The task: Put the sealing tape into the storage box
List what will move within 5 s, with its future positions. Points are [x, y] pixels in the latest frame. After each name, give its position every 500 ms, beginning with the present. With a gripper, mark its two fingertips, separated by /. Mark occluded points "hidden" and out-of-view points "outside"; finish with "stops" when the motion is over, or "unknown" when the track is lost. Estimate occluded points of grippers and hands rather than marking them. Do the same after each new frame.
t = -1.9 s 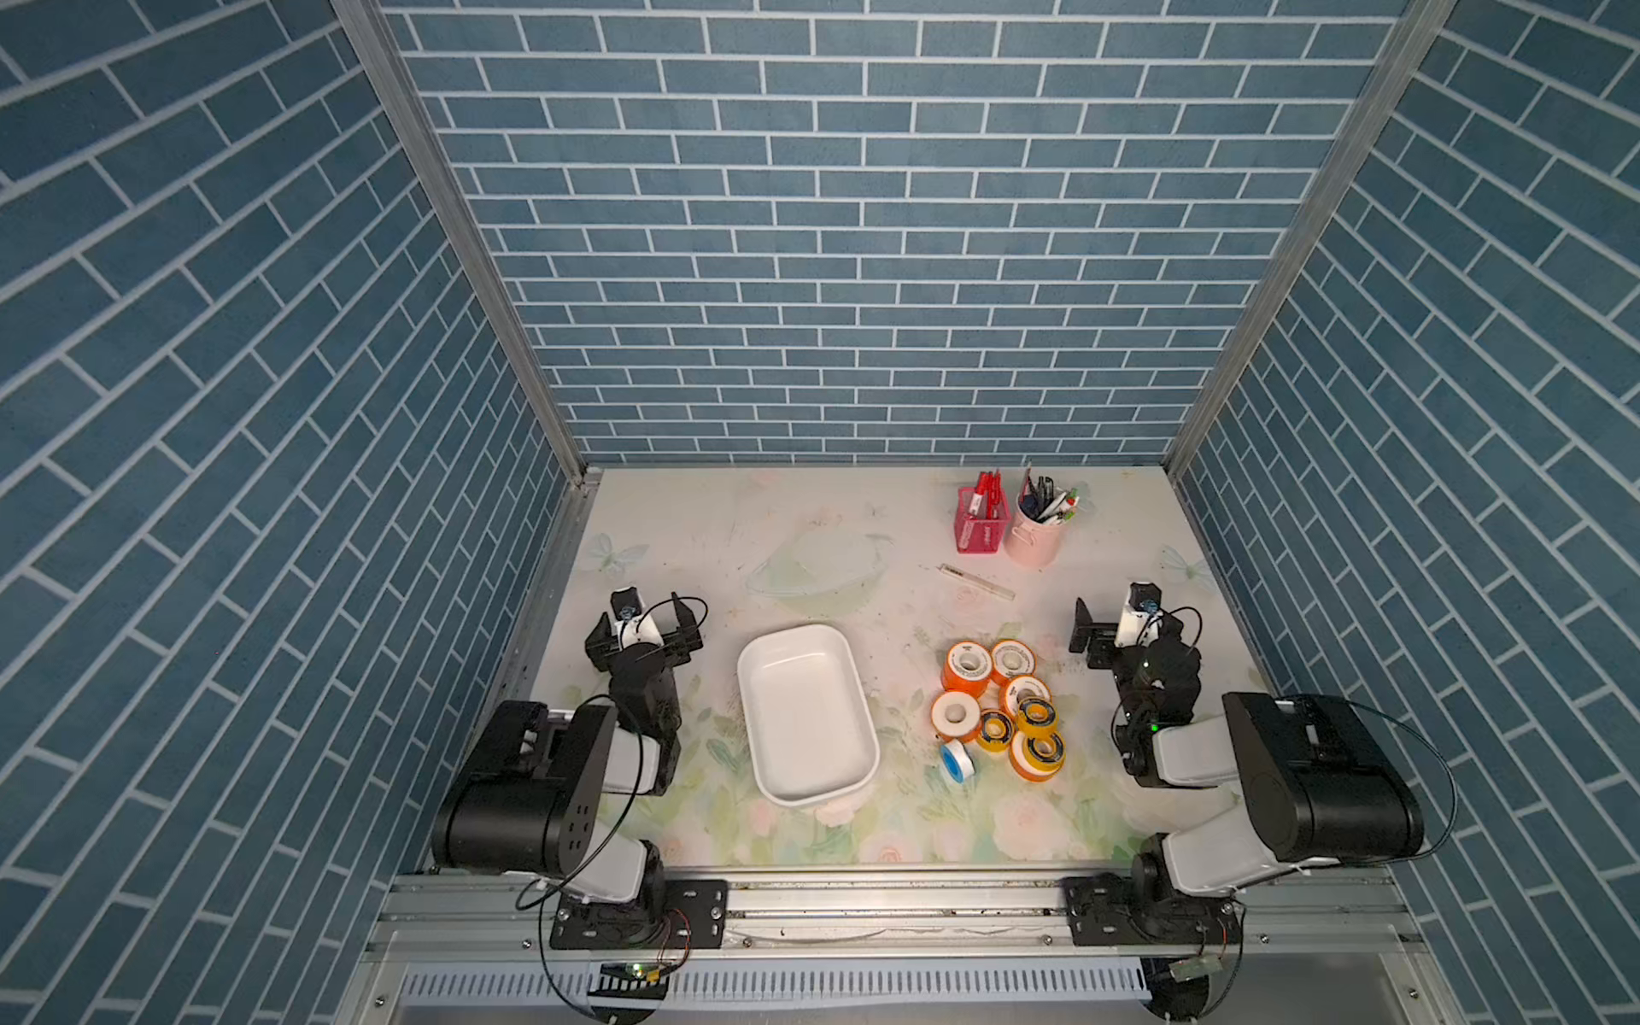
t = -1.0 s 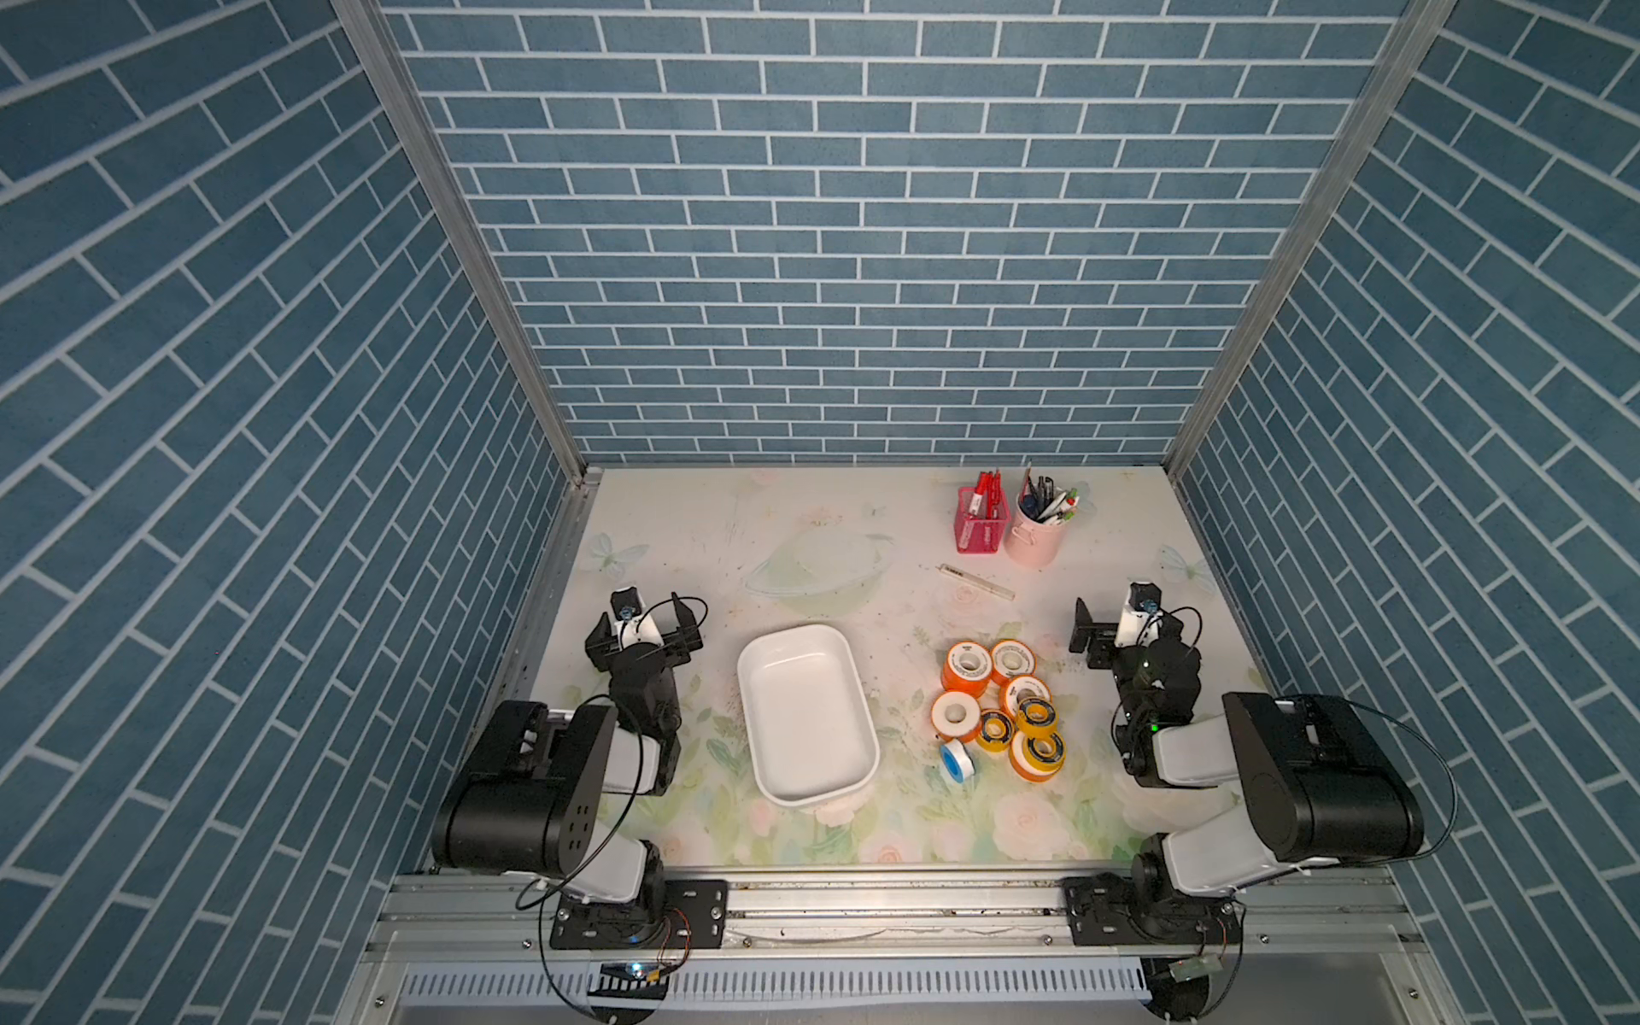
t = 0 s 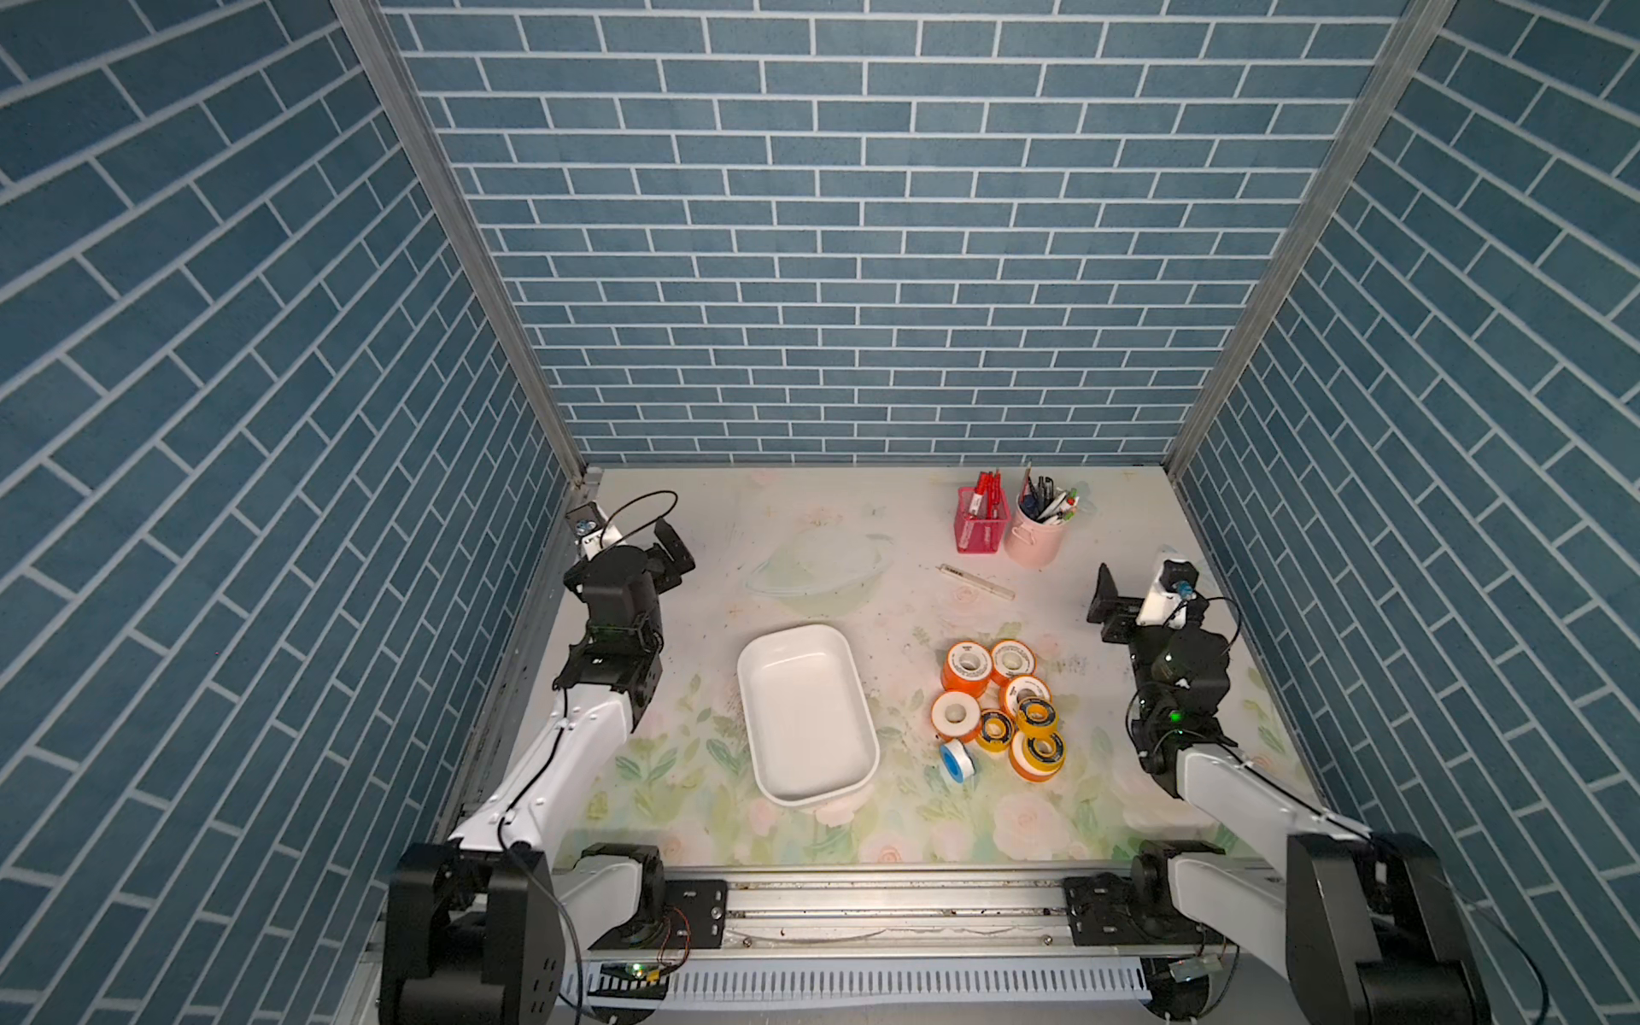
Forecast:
white storage box: [807, 712] [807, 712] [807, 712] [809, 712] [827, 706] [847, 687] stops
robot's left gripper: [600, 549]/[664, 520] [652, 605]/[711, 581] [705, 642]/[756, 627] [738, 697]/[768, 691] [772, 691]/[777, 690] [802, 654]/[806, 654] [770, 647]/[823, 643] [695, 597]/[767, 582] [679, 637]/[752, 628] stops
robot's right gripper: [1104, 567]/[1168, 573] [1112, 583]/[1167, 593] [1094, 610]/[1144, 620] [1094, 610]/[1143, 620] [1092, 611]/[1141, 622] [1090, 612]/[1139, 623] [1084, 616]/[1131, 625] [1025, 590]/[1067, 591] [958, 621]/[1009, 612] [940, 657]/[993, 638] [941, 663]/[986, 645]

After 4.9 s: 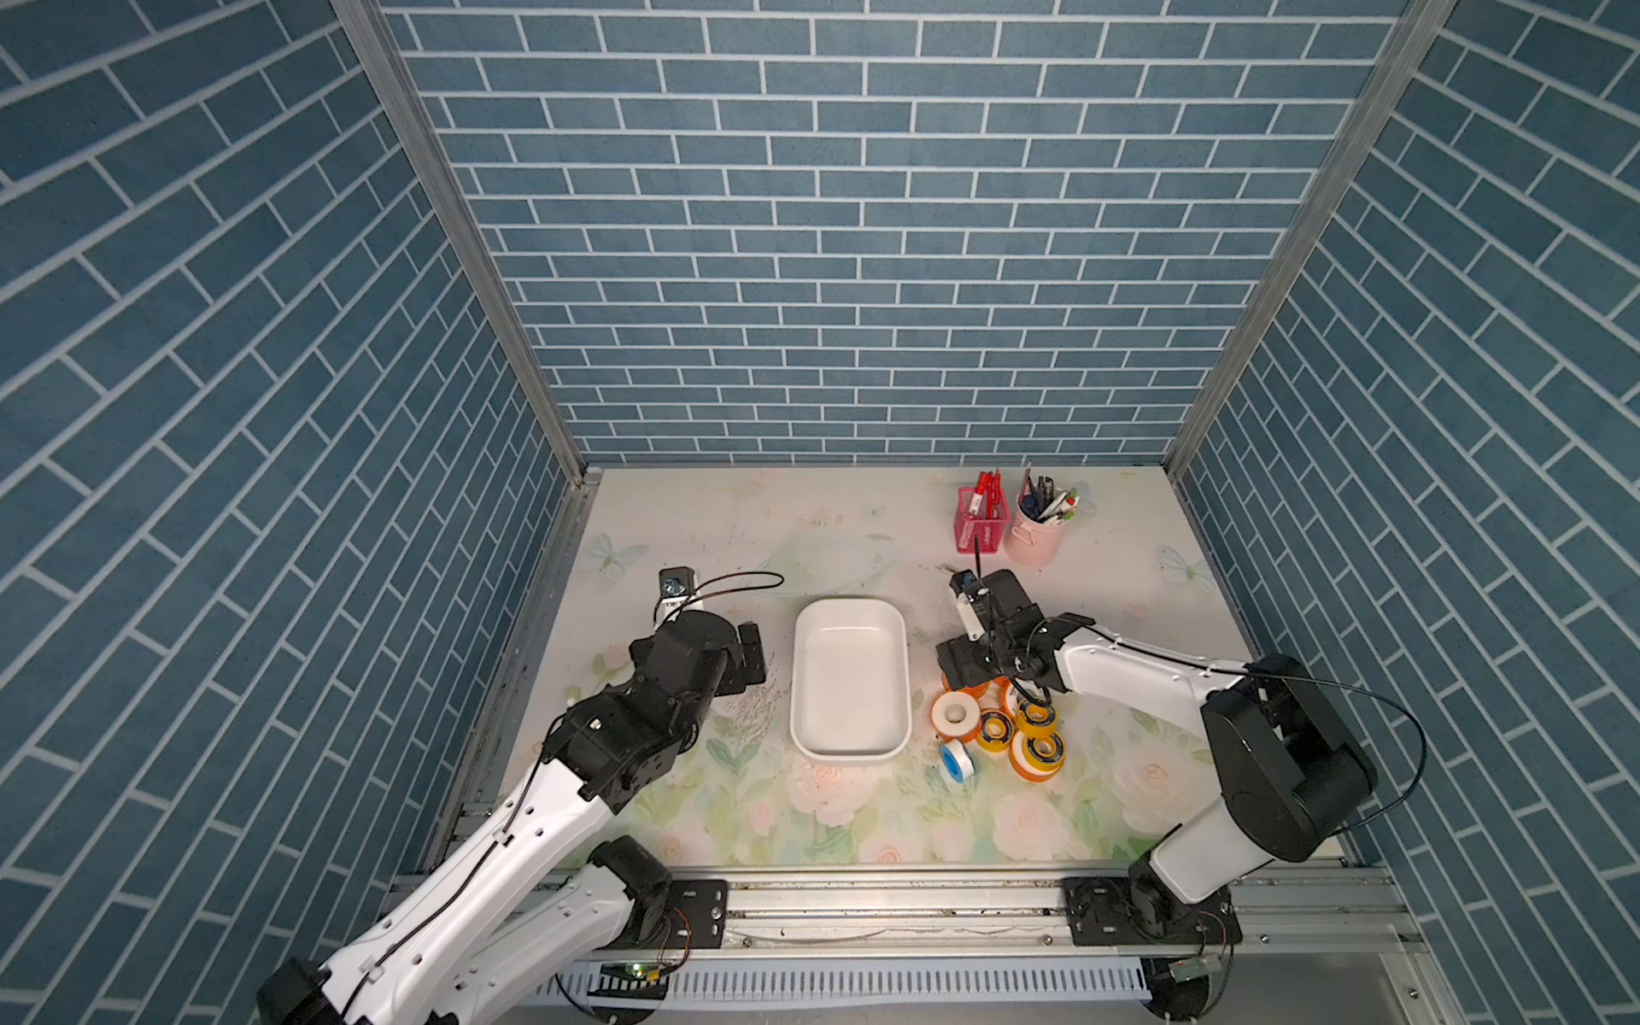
orange and white tape roll: [966, 664] hidden hidden hidden hidden hidden hidden hidden hidden [835, 646] [833, 646]
robot's right gripper: [940, 663]/[988, 645] [940, 664]/[985, 646] [945, 673]/[987, 657] [948, 666]/[988, 650] [886, 630]/[925, 610] [820, 652]/[855, 628] [817, 655]/[852, 632] [811, 655]/[849, 629] [809, 653]/[852, 623] [848, 661]/[871, 644] [850, 672]/[859, 665]

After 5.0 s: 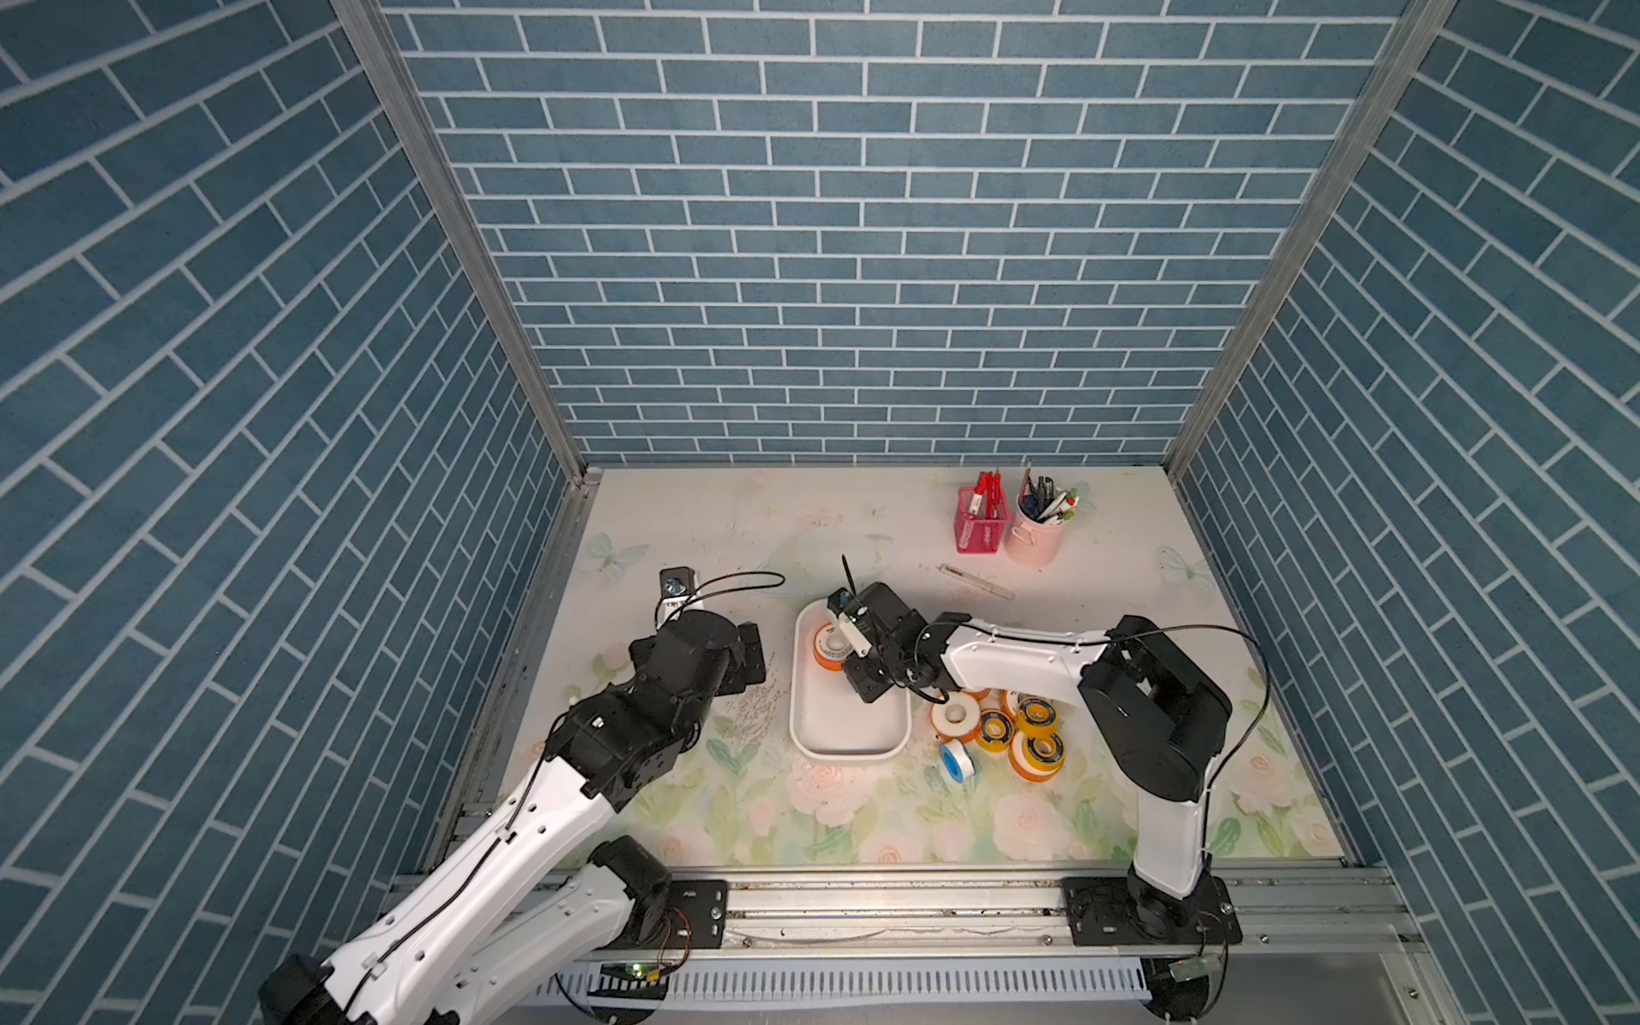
robot's left gripper: [678, 638]/[751, 628] [678, 638]/[751, 628] [681, 638]/[753, 629] [774, 635]/[838, 642] [943, 635]/[1005, 661] [949, 655]/[1005, 688] [954, 664]/[999, 693] [955, 667]/[995, 693] [970, 636]/[1012, 661] [883, 621]/[929, 642] [848, 672]/[892, 691]
robot's right gripper: [850, 672]/[859, 665] [838, 663]/[846, 657] [855, 638]/[869, 628] [995, 628]/[1023, 622] [1053, 640]/[1098, 645] stops

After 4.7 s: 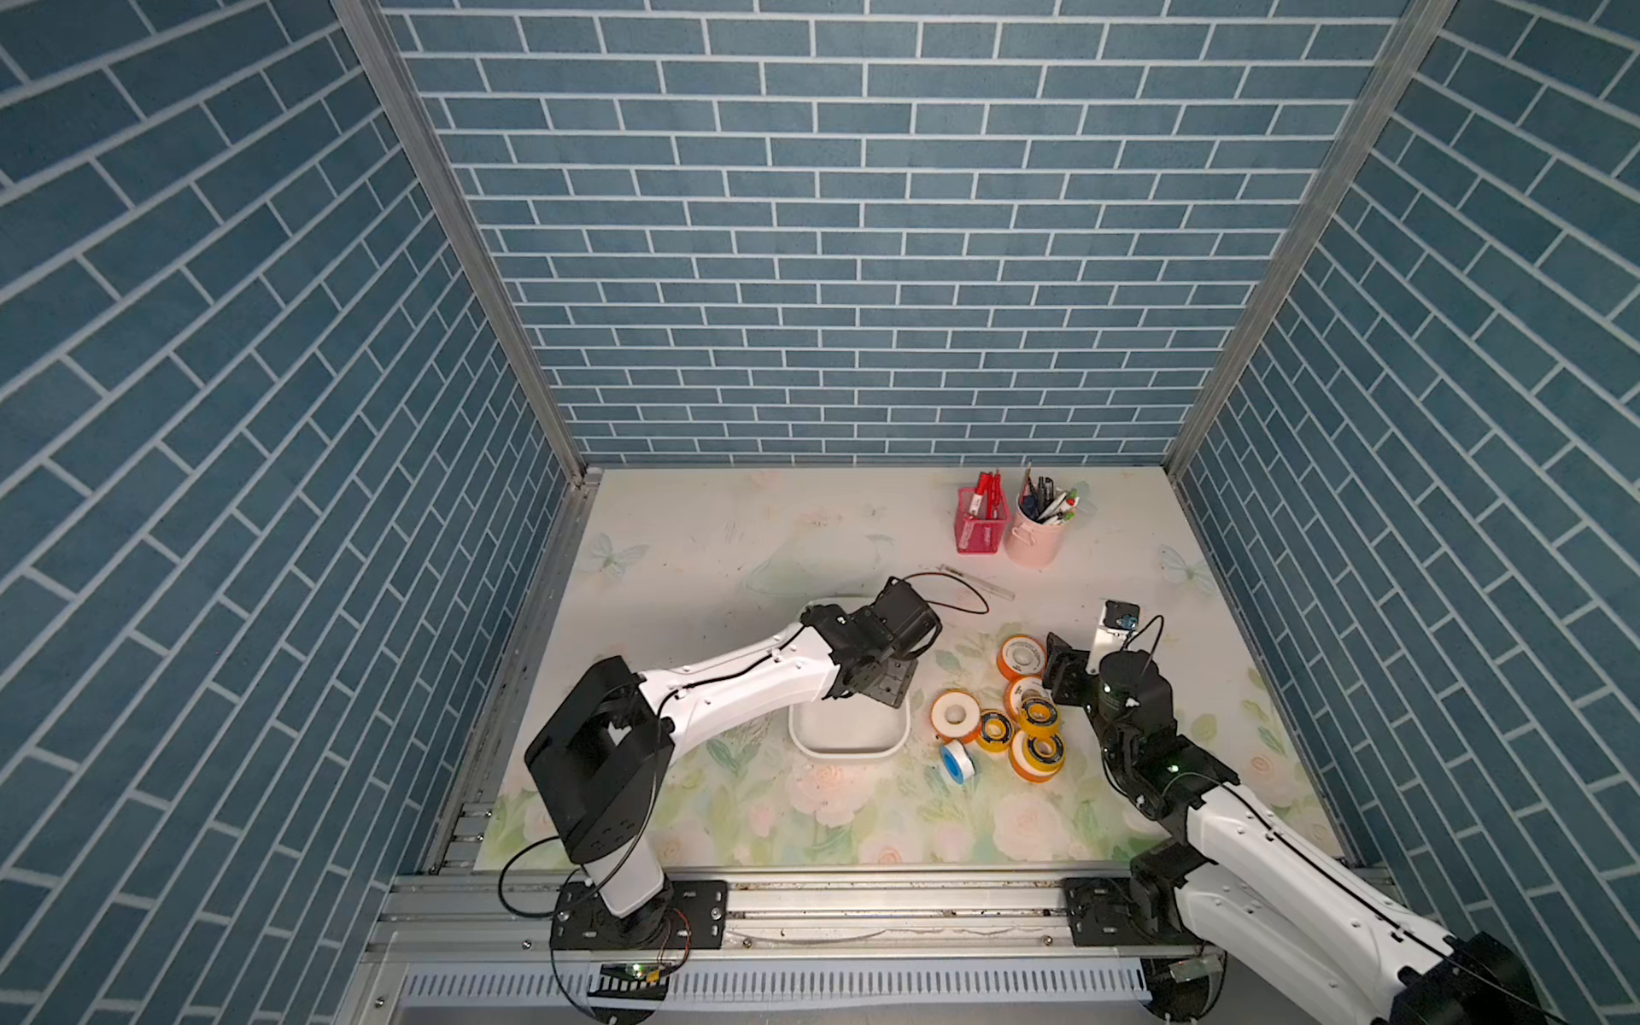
robot's left gripper: [850, 656]/[895, 676] [849, 671]/[892, 689] [843, 669]/[894, 688] [849, 664]/[867, 670] [837, 704]/[838, 705] [853, 692]/[854, 692] [837, 662]/[869, 673] [780, 648]/[837, 661] [773, 661]/[832, 680] stops
robot's right gripper: [1051, 635]/[1097, 642] [1050, 636]/[1096, 642] [1050, 635]/[1096, 641] [1048, 637]/[1093, 642] [1047, 637]/[1092, 643] [1046, 638]/[1091, 643] [1023, 634]/[1069, 636] [946, 659]/[992, 645] [920, 704]/[972, 674] [923, 720]/[972, 687] [928, 726]/[972, 694]

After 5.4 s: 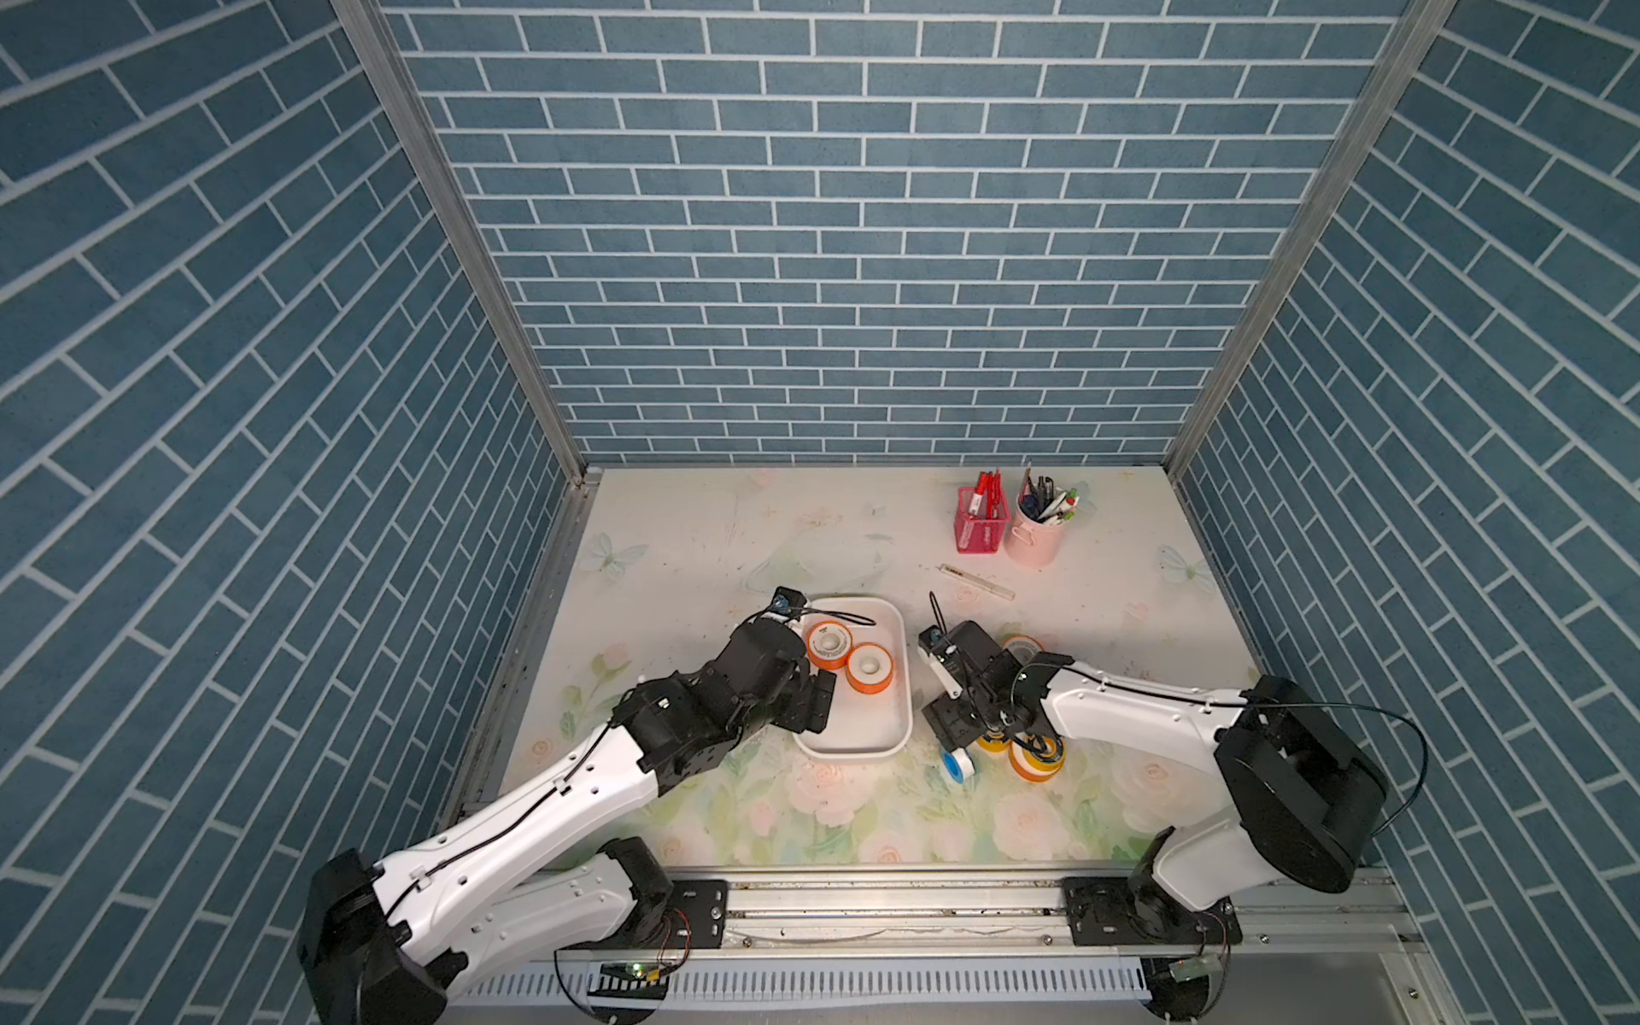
orange and white tape roll: hidden hidden [897, 666] [852, 694] [841, 704] stops
robot's right gripper: [931, 724]/[970, 696] [934, 707]/[972, 682] [871, 669]/[908, 642] [822, 703]/[856, 674] [813, 709]/[850, 677] [819, 697]/[849, 671] [865, 711]/[868, 708] [866, 719]/[869, 716] [853, 716]/[855, 713] [848, 705]/[853, 699] [958, 641]/[970, 636]

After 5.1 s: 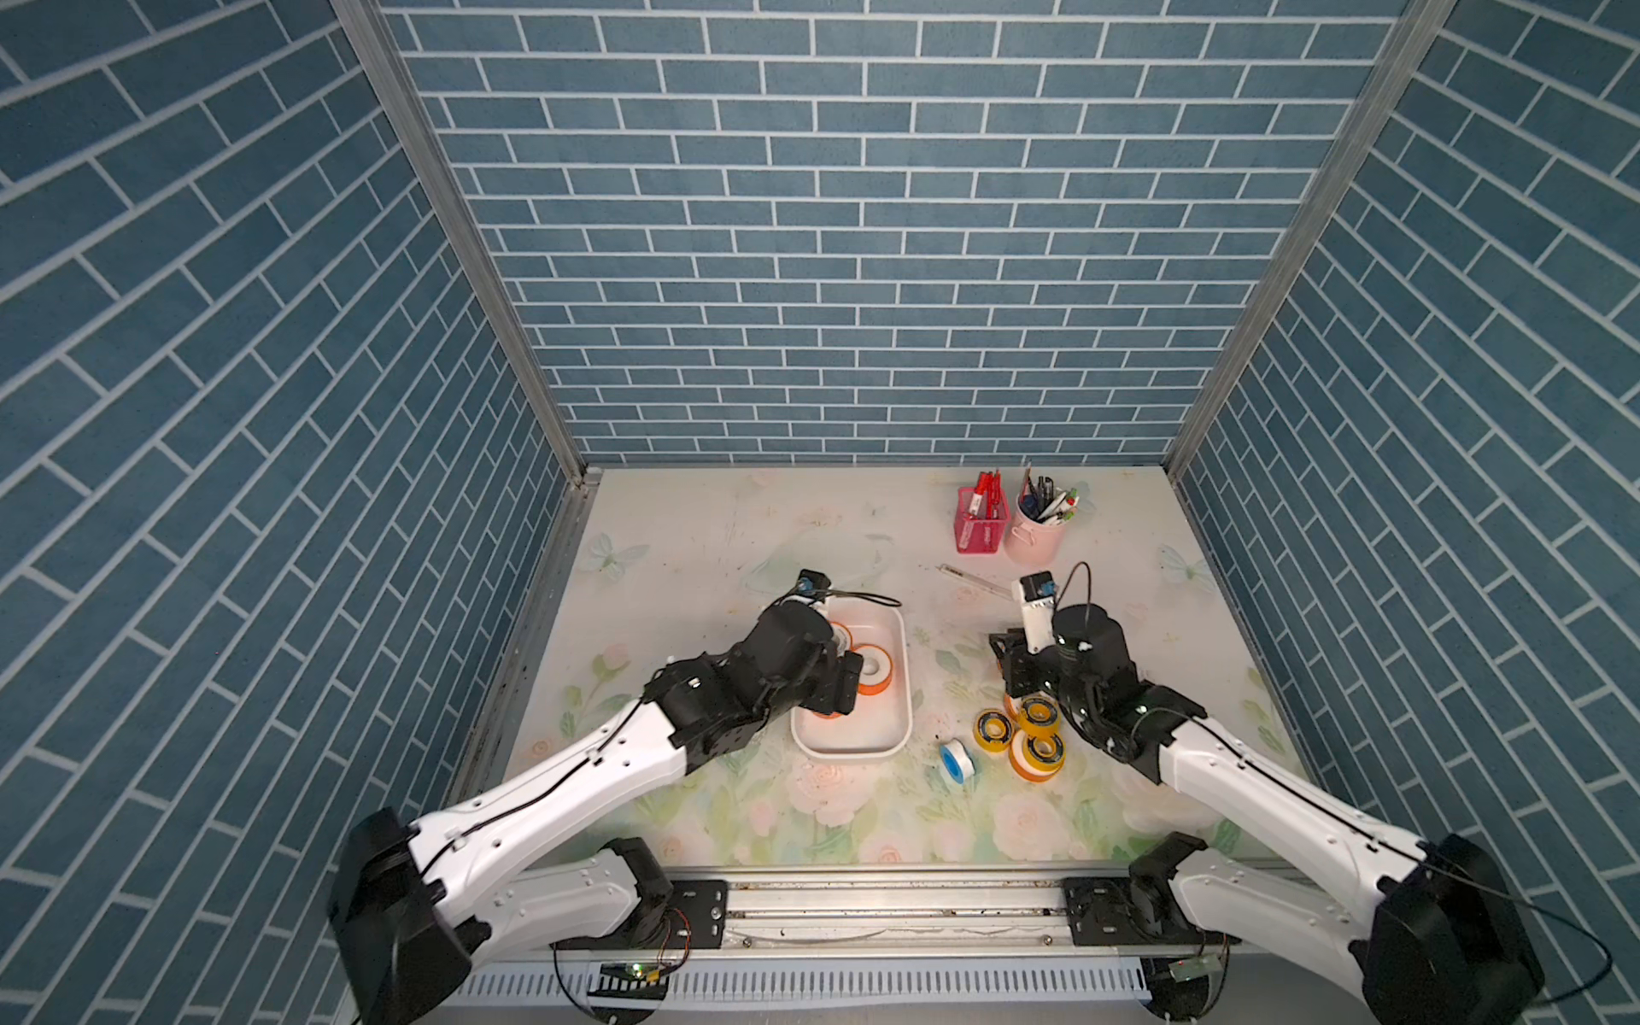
robot's left gripper: [805, 647]/[863, 664] [978, 621]/[1036, 641] [1007, 637]/[1066, 657] [999, 642]/[1052, 661] [993, 645]/[1036, 663] [993, 613]/[1039, 630] [889, 656]/[937, 675] [855, 692]/[901, 709] [851, 704]/[896, 721] [849, 701]/[900, 720] [830, 661]/[888, 676]
robot's right gripper: [990, 639]/[1006, 635] [1100, 642]/[1130, 653] [1112, 642]/[1145, 656] [1107, 640]/[1140, 655] [1102, 640]/[1135, 653] [1100, 640]/[1133, 653] [1096, 639]/[1128, 651] [1093, 641]/[1125, 653] [1091, 641]/[1123, 652] [1090, 641]/[1121, 652] [1048, 637]/[1084, 645]

